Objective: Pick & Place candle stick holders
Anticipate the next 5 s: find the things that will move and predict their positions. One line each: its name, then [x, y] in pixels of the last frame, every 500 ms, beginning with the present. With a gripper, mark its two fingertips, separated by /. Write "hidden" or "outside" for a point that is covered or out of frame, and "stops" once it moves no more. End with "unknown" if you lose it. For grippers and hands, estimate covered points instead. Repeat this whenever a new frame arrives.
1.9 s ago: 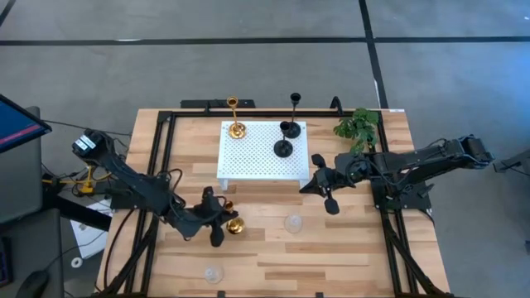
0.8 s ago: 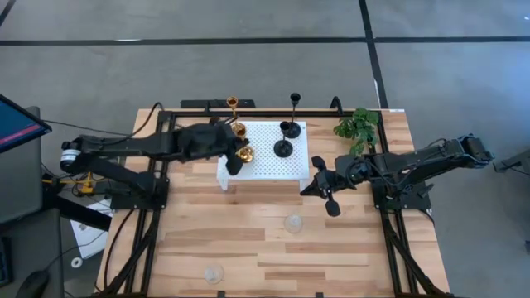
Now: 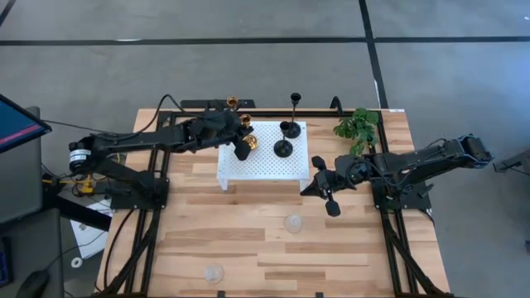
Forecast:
left gripper: [253, 129]/[252, 127] [254, 130]/[253, 127] [253, 132]/[252, 129] [256, 135]/[250, 128] [258, 137]/[248, 127] [258, 139]/[246, 127] [253, 140]/[242, 129] [241, 156]/[234, 143] [238, 183]/[237, 169] [241, 196]/[240, 184] [236, 208]/[234, 204]

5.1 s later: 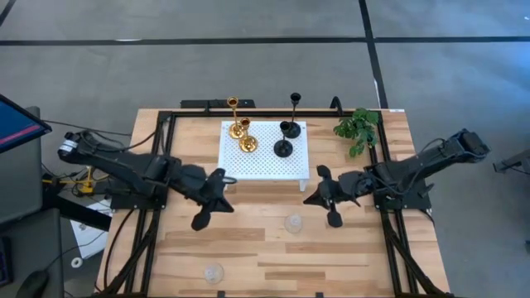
clear glass candlestick holder: [293, 223] [293, 223] [293, 223] [293, 223] [293, 223] [293, 223] [292, 224] [289, 226] [287, 222] [287, 215] [287, 208]
left gripper: [234, 211]/[233, 209] [224, 215]/[224, 214] [222, 219]/[222, 218] stops
right gripper: [303, 204]/[303, 202] [306, 206]/[306, 204] [310, 198]/[310, 197] [318, 202]/[318, 199] [311, 209]/[310, 202] [304, 217]/[302, 205] [297, 224]/[294, 208] [289, 232]/[286, 215] [285, 230]/[284, 213] [283, 221]/[285, 206] [281, 212]/[286, 198]

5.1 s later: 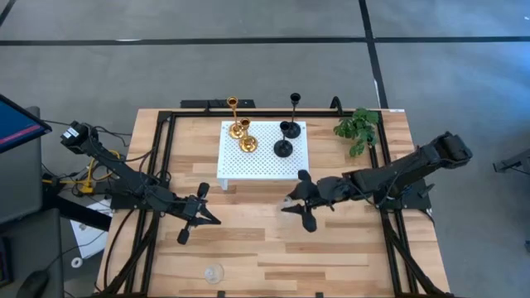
clear glass candlestick holder: [287, 206] [280, 184] [275, 169] [272, 164] stops
left gripper: [221, 223]/[221, 222] [221, 223]/[221, 222] [221, 223]/[221, 222] [221, 223]/[221, 222] [221, 223]/[221, 222] [221, 223]/[221, 222] [217, 227]/[217, 225] [207, 236]/[207, 234] [197, 245]/[198, 243] [193, 249]/[194, 247] [196, 249]/[197, 248]
right gripper: [281, 210]/[286, 197] [275, 185]/[281, 173] [270, 168]/[278, 156] [267, 162]/[276, 151] [268, 164]/[274, 149] [276, 165]/[281, 148] [289, 173]/[292, 158] [290, 190]/[291, 182] [289, 203]/[289, 201] [281, 203]/[281, 201] [280, 202]/[280, 200]

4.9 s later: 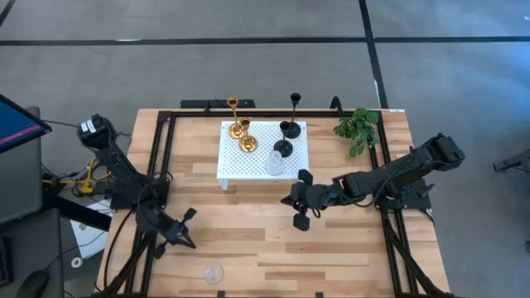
left gripper: [195, 248]/[196, 247] [198, 253]/[199, 251] [202, 260]/[203, 259] [205, 263]/[206, 262] [200, 269]/[206, 262] [201, 275]/[213, 261] [209, 283]/[222, 267] [210, 285]/[225, 269] [213, 283]/[225, 269] [216, 280]/[225, 268] [219, 276]/[225, 267]

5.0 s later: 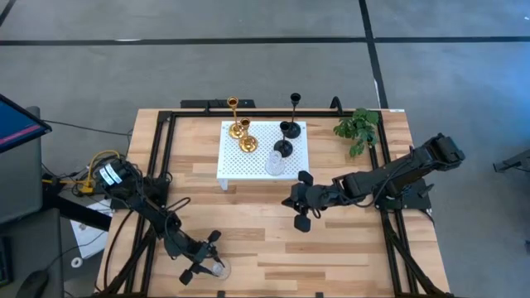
clear glass candlestick holder: [220, 269] [224, 252] [232, 226] [244, 191] [248, 170] [251, 163] stops
left gripper: [219, 276]/[225, 267] [225, 258]/[227, 247] [235, 231]/[234, 219] [248, 193]/[244, 181] [253, 170]/[247, 159] [257, 161]/[250, 152] [259, 158]/[251, 149] [260, 159]/[251, 148] [260, 161]/[250, 147] [259, 163]/[251, 147] [256, 157]/[251, 144]
right gripper: [281, 204]/[281, 202] [284, 204]/[284, 203] [286, 204]/[286, 203] [290, 205]/[290, 203] [295, 204]/[295, 202] [313, 195]/[313, 193] [322, 191]/[322, 189] stops

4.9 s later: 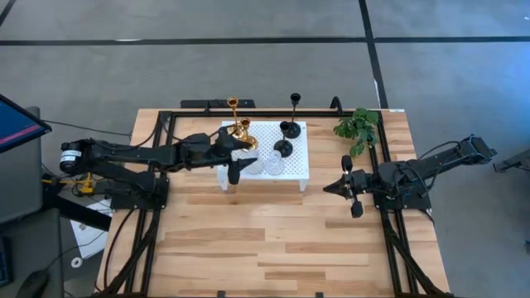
left gripper: [258, 158]/[253, 145] [250, 154]/[246, 140] [249, 156]/[245, 142] [246, 155]/[244, 149] [244, 154]/[243, 153] [246, 153]/[246, 151] [248, 154]/[247, 152] [242, 161]/[242, 160] [230, 176]/[230, 174] [224, 184]/[224, 182] [225, 188]/[225, 187]

